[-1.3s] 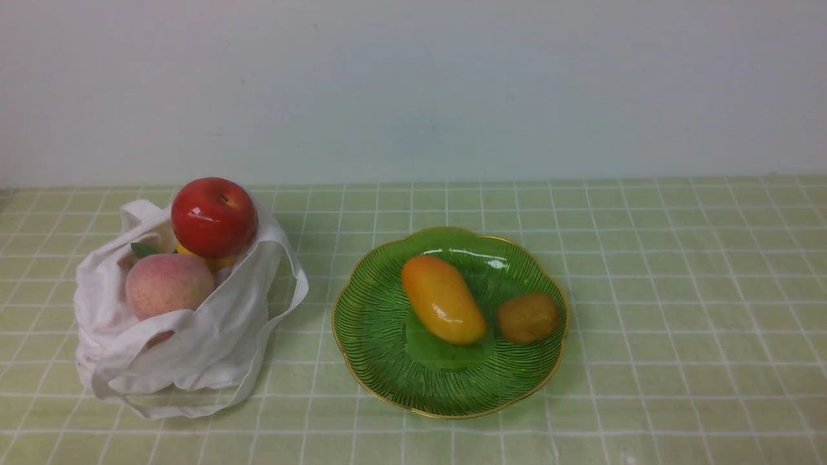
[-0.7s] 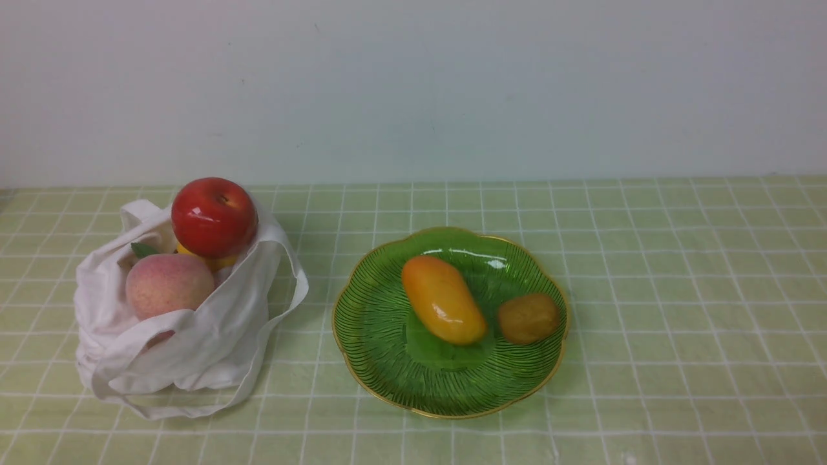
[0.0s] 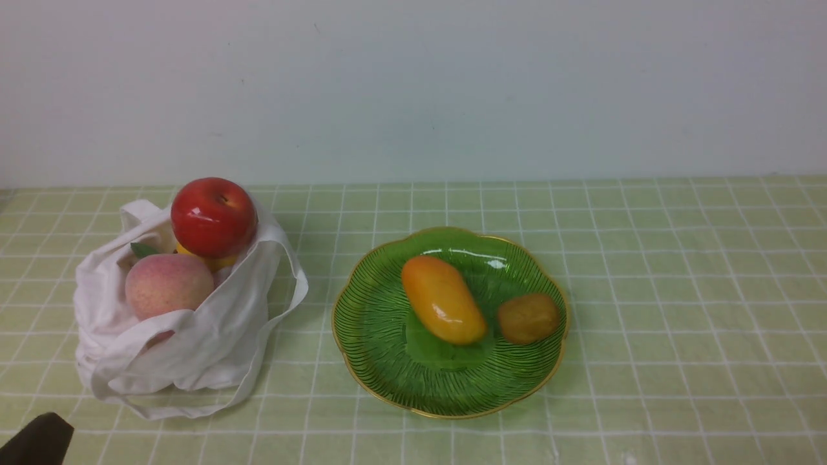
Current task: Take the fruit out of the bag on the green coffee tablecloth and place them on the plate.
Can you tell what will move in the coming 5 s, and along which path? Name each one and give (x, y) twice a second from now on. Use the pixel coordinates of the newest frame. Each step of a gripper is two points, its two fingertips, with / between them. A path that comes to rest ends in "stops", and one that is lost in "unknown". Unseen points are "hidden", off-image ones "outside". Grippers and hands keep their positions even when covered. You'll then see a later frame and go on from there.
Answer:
red apple: (213, 218) (213, 218) (213, 218) (213, 219) (213, 223) (213, 227) (202, 231) (276, 216) (389, 311) (424, 361) (465, 362)
robot's left gripper: (62, 431)/(62, 431) outside (162, 209)/(162, 209) (176, 165)/(177, 165) (171, 155)/(224, 160) (170, 195)/(236, 202) (177, 223)/(230, 228) (204, 158)/(264, 164) (384, 302)/(432, 324) (387, 301)/(446, 325) (328, 149)/(329, 149)

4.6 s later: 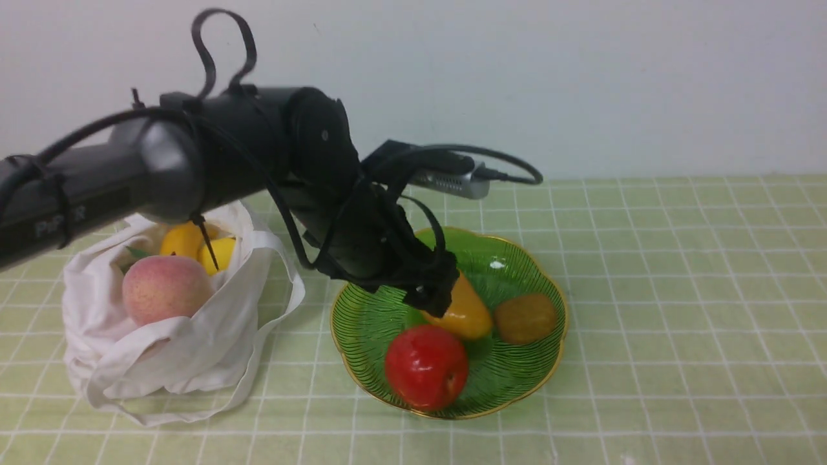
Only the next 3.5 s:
red apple: (426, 367) (474, 360) (484, 359) (493, 357) (503, 355) stops
robot's left gripper: (383, 287)/(441, 309) (296, 108)/(296, 108) (139, 275)/(139, 275) (55, 343)/(55, 343) (46, 431)/(46, 431) outside stops

